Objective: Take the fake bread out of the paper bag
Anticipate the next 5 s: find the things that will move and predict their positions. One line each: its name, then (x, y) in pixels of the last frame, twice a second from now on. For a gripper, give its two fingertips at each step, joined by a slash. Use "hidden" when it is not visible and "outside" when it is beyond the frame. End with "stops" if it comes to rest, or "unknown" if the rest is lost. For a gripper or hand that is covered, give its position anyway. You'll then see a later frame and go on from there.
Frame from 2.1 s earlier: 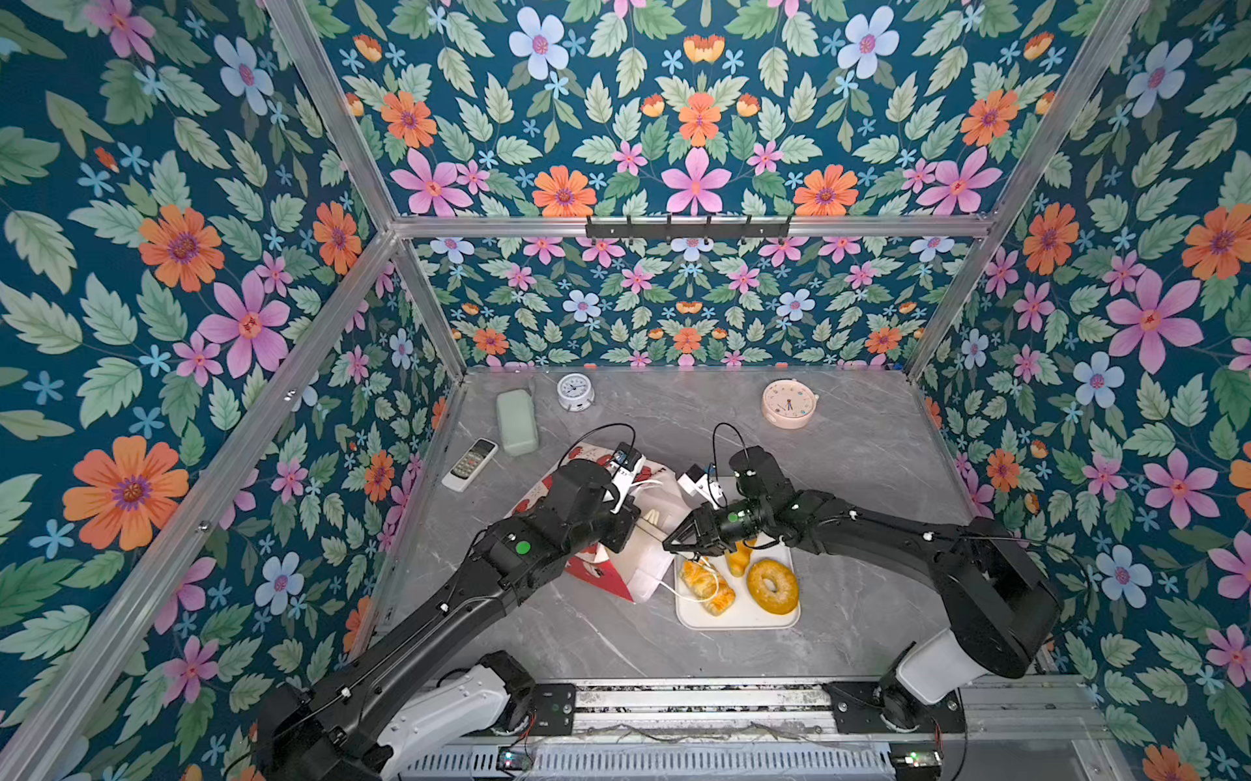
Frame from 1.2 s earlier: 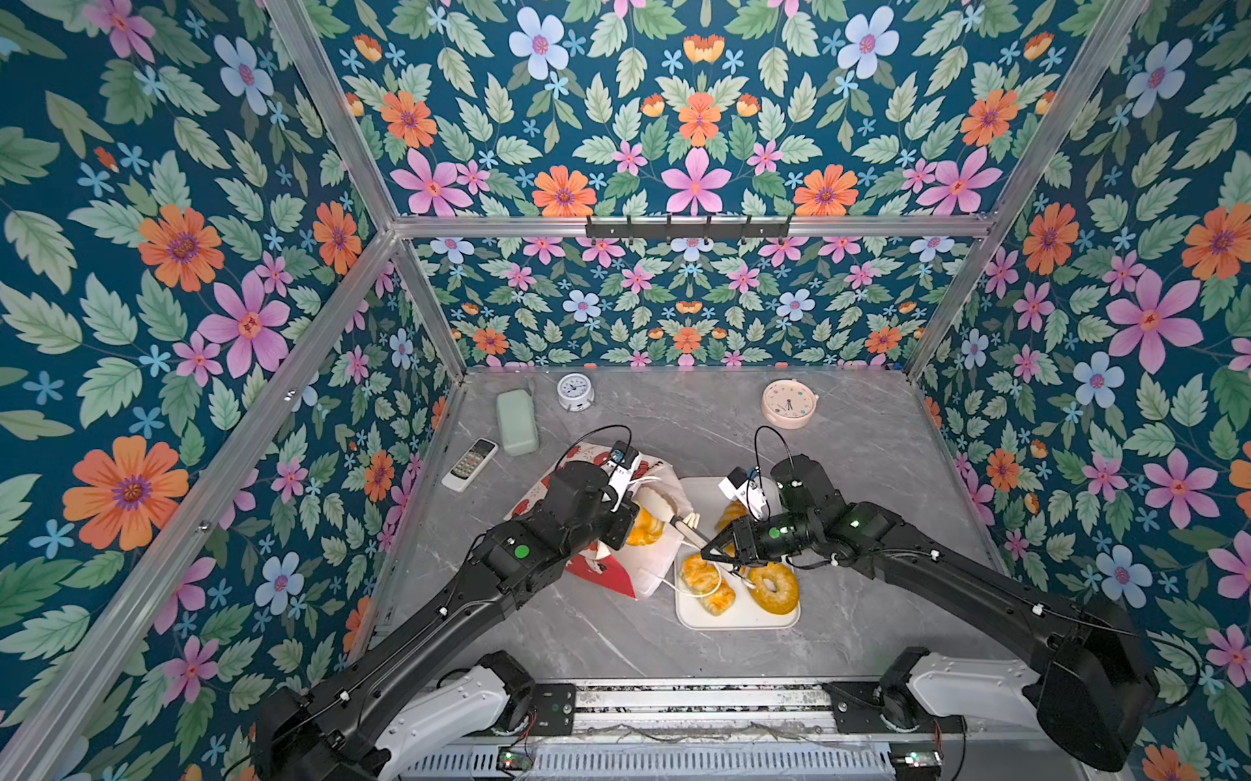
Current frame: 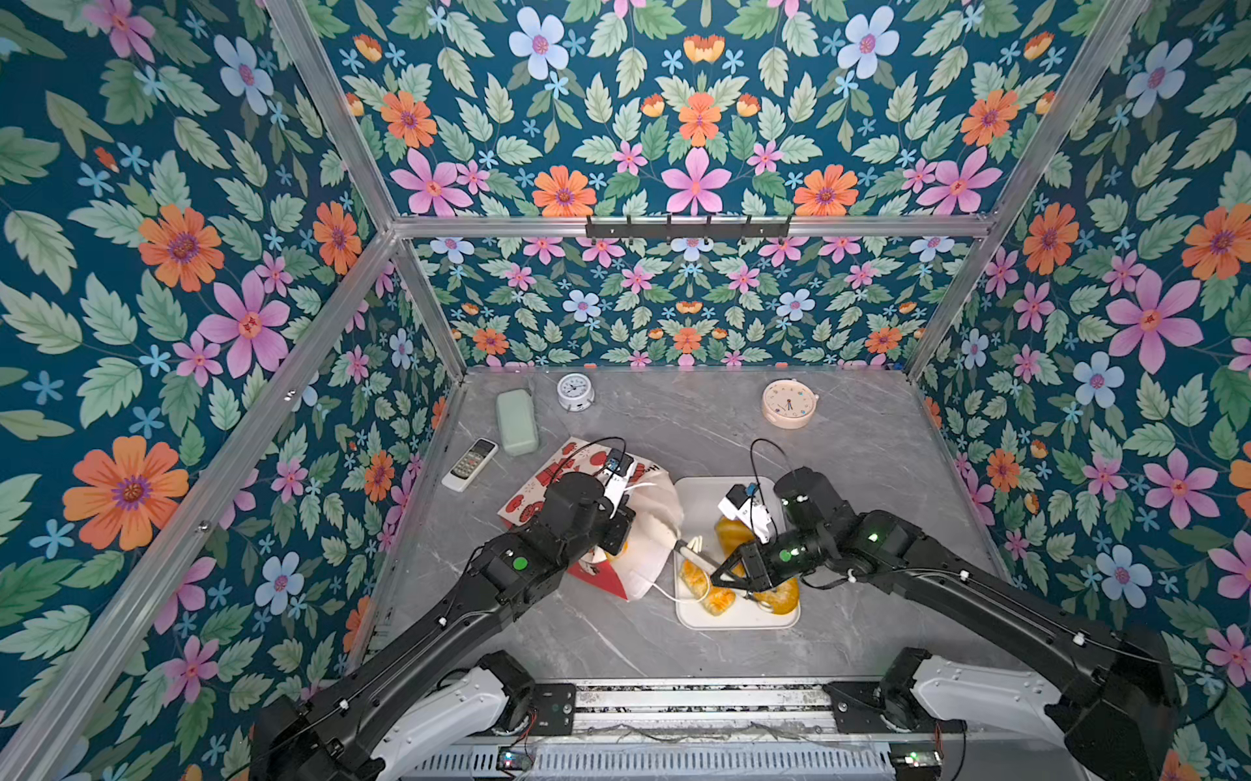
metal tongs with white tips: (708, 566) (692, 567) (677, 568) (662, 566) (660, 561) (695, 563) (716, 558) (715, 558) (711, 561) (706, 567) (700, 568)
fluted ring-shaped bread: (618, 545) (616, 546) (614, 546) (614, 547) (614, 547) (639, 542) (653, 542) stops
robot's right gripper: (712, 580)/(718, 578) (703, 595)/(709, 591) (684, 583)/(696, 578) (675, 573)/(685, 570) (671, 572)/(678, 569) (713, 580)/(720, 575) (738, 582)/(746, 576) (748, 577)/(755, 572) (740, 584)/(750, 577) (731, 588)/(741, 582) (721, 587)/(730, 583)

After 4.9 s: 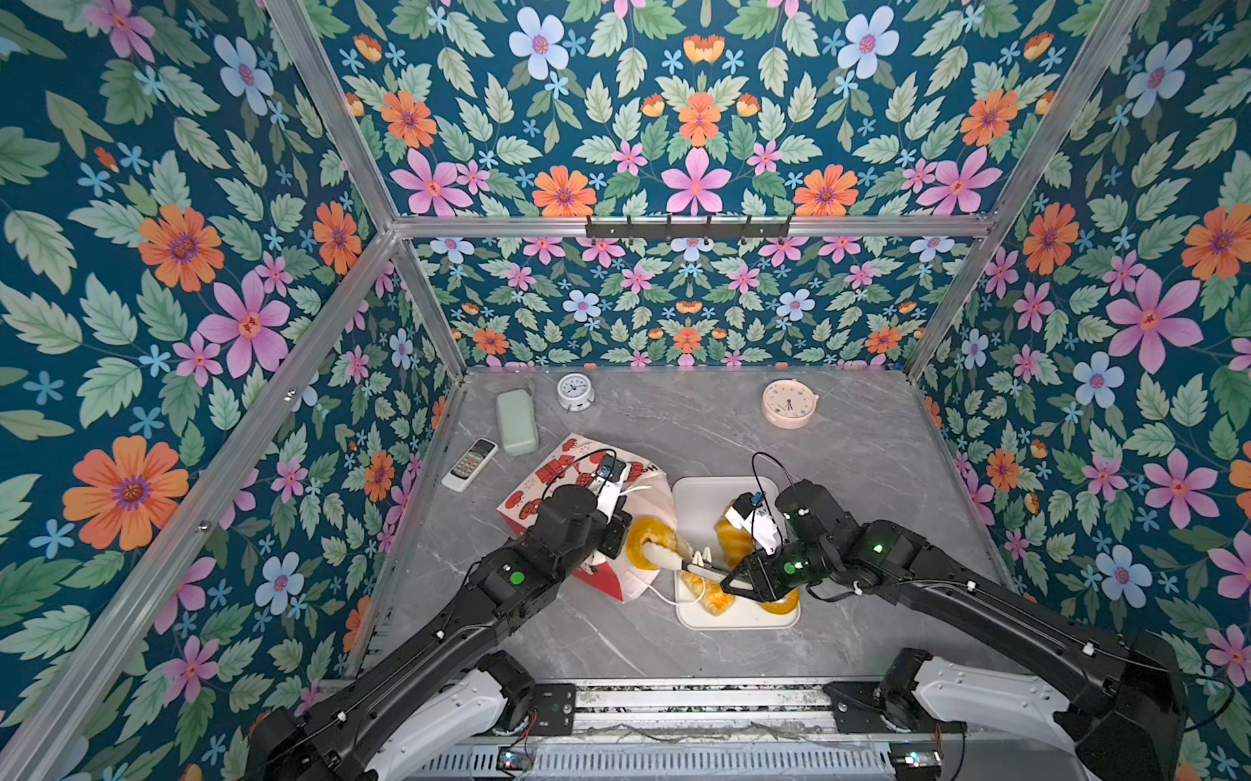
metal tongs with white tips: (700, 568) (702, 567) (706, 566) (731, 564) (760, 542) (756, 520) (734, 513) (717, 518) (707, 526) (712, 534) (725, 541)
fluted ring-shaped bread: (651, 543) (650, 542) (651, 541) (678, 531) (715, 507) (718, 489) (708, 482) (700, 486) (696, 494) (693, 501) (690, 506)
robot's right gripper: (722, 587)/(731, 582) (721, 586)/(728, 582) (730, 586)/(737, 582) (760, 587)/(768, 581) (794, 572)/(804, 566) (776, 538)/(786, 531) (752, 525)/(760, 516) (736, 532)/(743, 521) (733, 550)/(738, 539) (732, 572)/(739, 561) (742, 578)/(751, 567)

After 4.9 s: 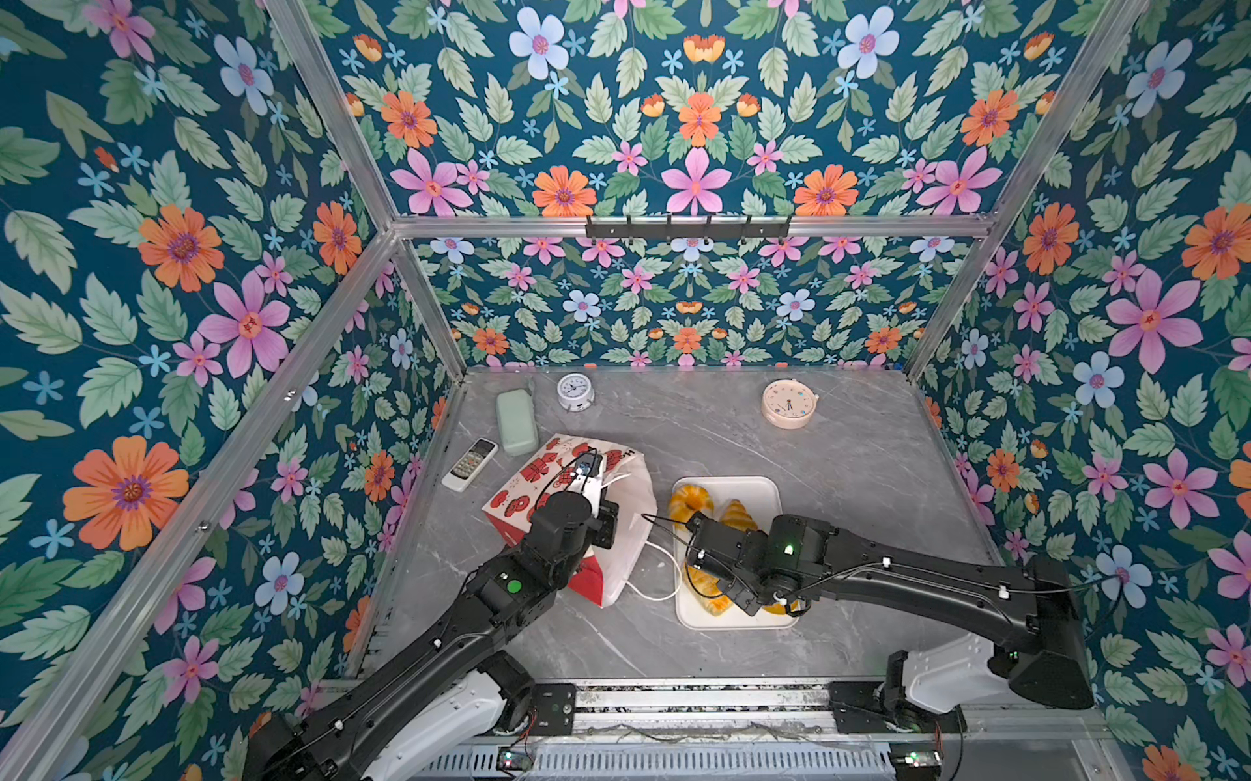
metal tongs with white tips: (721, 541) (739, 543) (707, 537) (676, 532) (648, 527) (633, 527) (620, 528) (618, 529) (629, 528) (639, 527) (651, 529)
robot's right gripper: (741, 575)/(749, 565) (754, 568)/(764, 558) (717, 600)/(725, 591) (668, 558)/(675, 554) (647, 537)/(659, 536) (631, 534)/(642, 534) (625, 534)/(636, 535) (622, 542)/(627, 543) (632, 541)/(639, 541) (647, 537)/(655, 537) (655, 537)/(663, 536)

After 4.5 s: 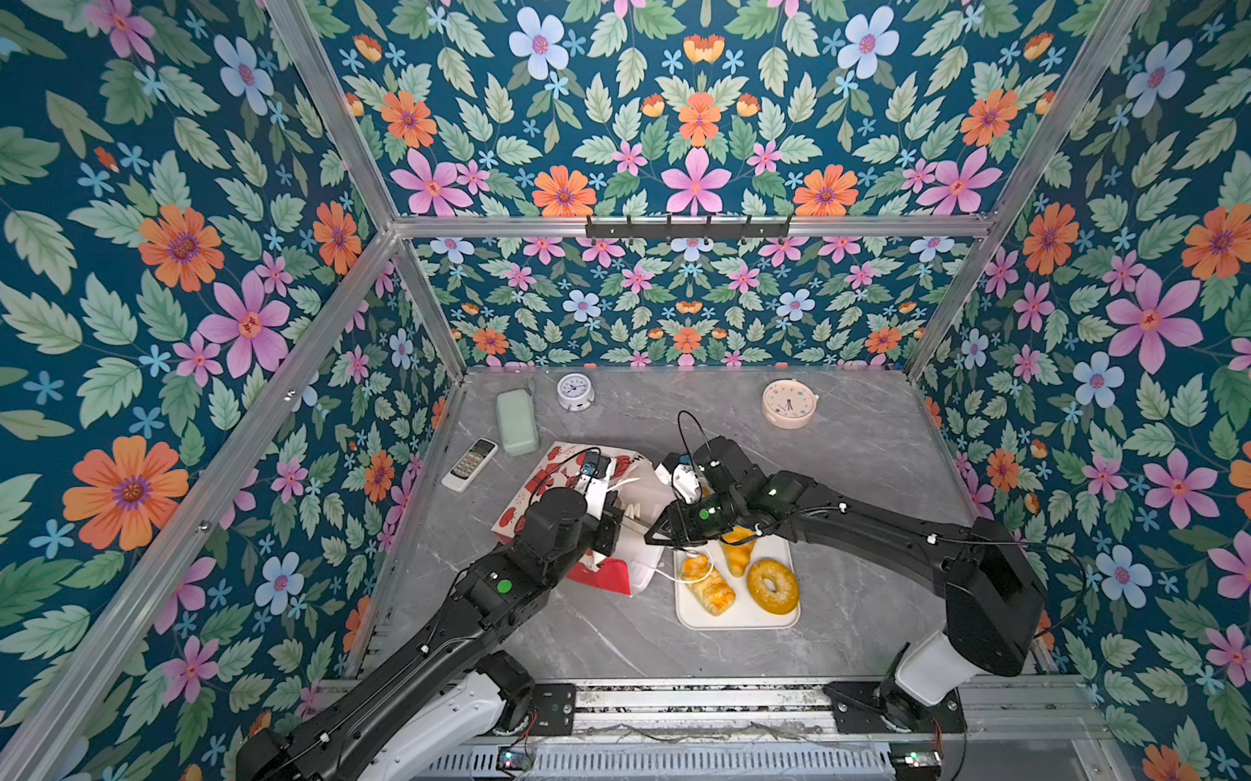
metal tongs with white tips: (639, 527) (651, 529) (663, 530) (677, 532) (692, 537) (710, 544) (727, 552) (715, 561) (695, 560) (687, 560) (679, 562)
long bread loaf: hidden hidden hidden (629, 519) (643, 519) (652, 528) (644, 541) (633, 547) stops
robot's right gripper: (647, 537)/(655, 537) (655, 537)/(663, 536) (670, 542)/(677, 541) (690, 548)/(698, 547) (706, 554)/(714, 552) (724, 564)/(731, 561) (751, 575)/(759, 572) (726, 579)/(734, 574) (719, 580)/(727, 572) (713, 580)/(722, 568) (705, 577)/(715, 565)

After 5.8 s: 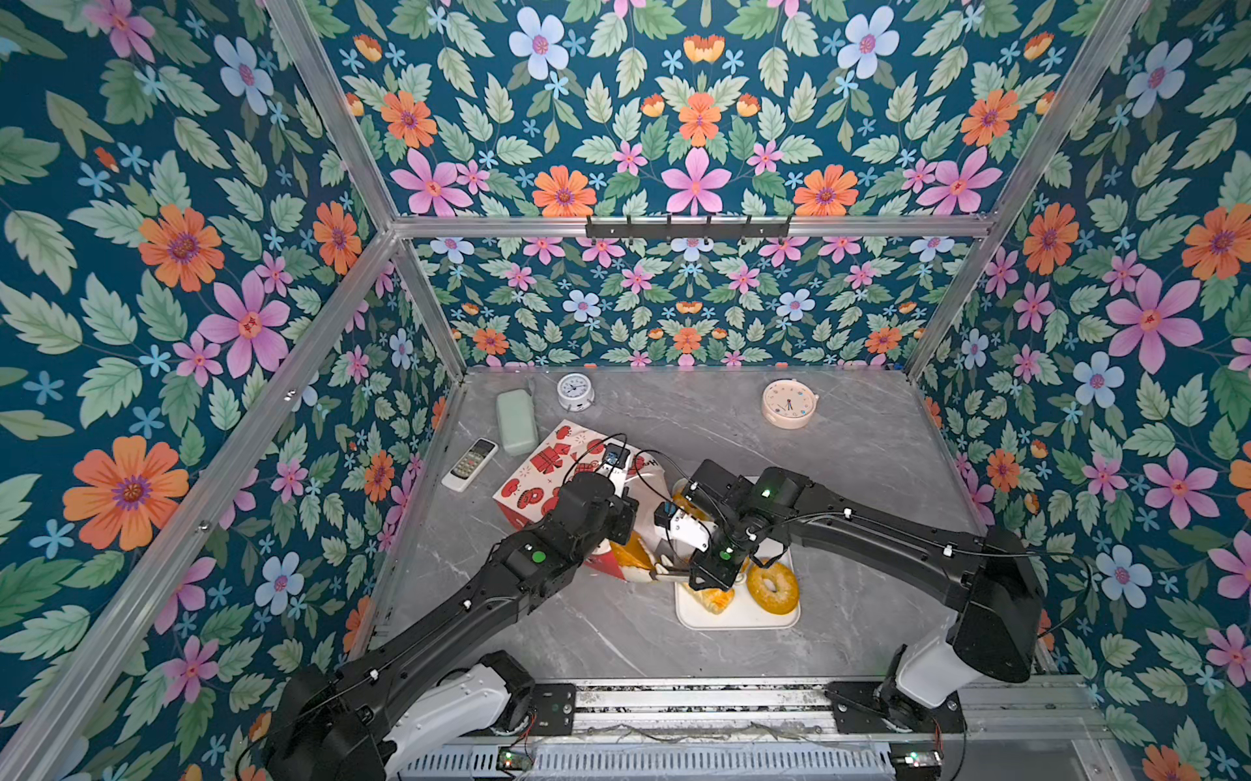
metal tongs with white tips: (665, 564) (674, 566) (686, 564) (714, 569) (747, 574) (759, 575) (760, 571) (759, 577) (764, 586) (768, 585) (777, 574)
long bread loaf: (625, 549) (633, 545) (639, 543) (667, 534) (702, 532) (721, 534) (724, 533) (720, 540) stops
robot's left gripper: (628, 490)/(628, 490) (626, 492)/(626, 492) (619, 486)/(619, 486) (610, 481)/(610, 481) stops
robot's right gripper: (696, 583)/(700, 576) (705, 580)/(711, 572) (716, 583)/(722, 578) (741, 595)/(746, 591) (772, 605)/(778, 603) (774, 600)/(781, 600) (778, 602)/(784, 603) (772, 606)/(777, 608) (779, 614)/(784, 616) (783, 616)/(795, 619) (797, 601)/(806, 601)

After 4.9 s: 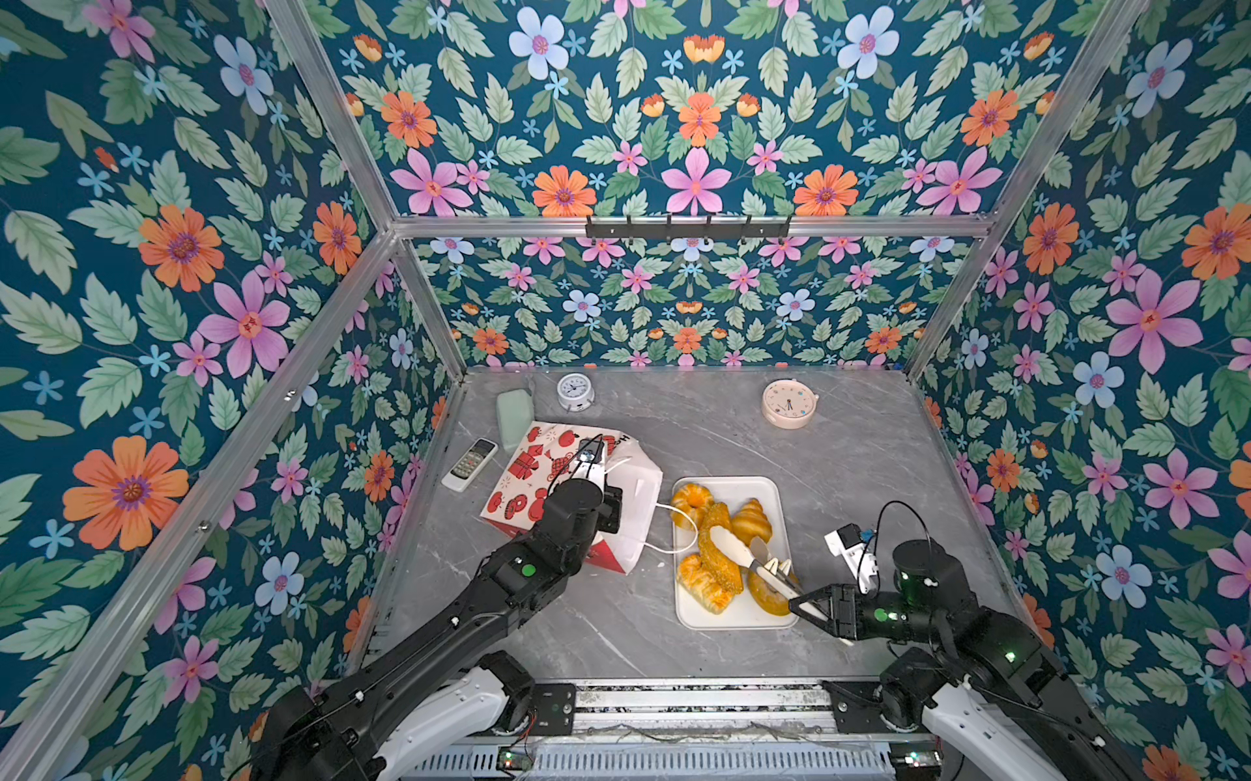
red and white paper bag: (571, 492) (585, 485) (599, 478) (614, 471) (627, 475) (641, 480) (618, 486) (595, 491) stops
metal tongs with white tips: (770, 578) (794, 563) (818, 548) (842, 533) stops
robot's left gripper: (606, 474)/(606, 474) (601, 463)/(601, 463) (595, 451)/(595, 451) (599, 446)/(599, 446) (607, 449)/(607, 449) (623, 453)/(623, 453) (597, 456)/(603, 455) (554, 466)/(581, 463) (560, 465)/(560, 465) (560, 457)/(560, 457) (550, 458)/(557, 457)
robot's right gripper: (788, 605)/(798, 606) (823, 572)/(836, 573) (859, 540)/(876, 547) (839, 553)/(860, 563) (837, 530)/(874, 551) (842, 532)/(879, 554) (838, 536)/(874, 557) (835, 535)/(871, 556) (829, 531)/(864, 552) (745, 484)/(774, 483) (620, 456)/(646, 446)

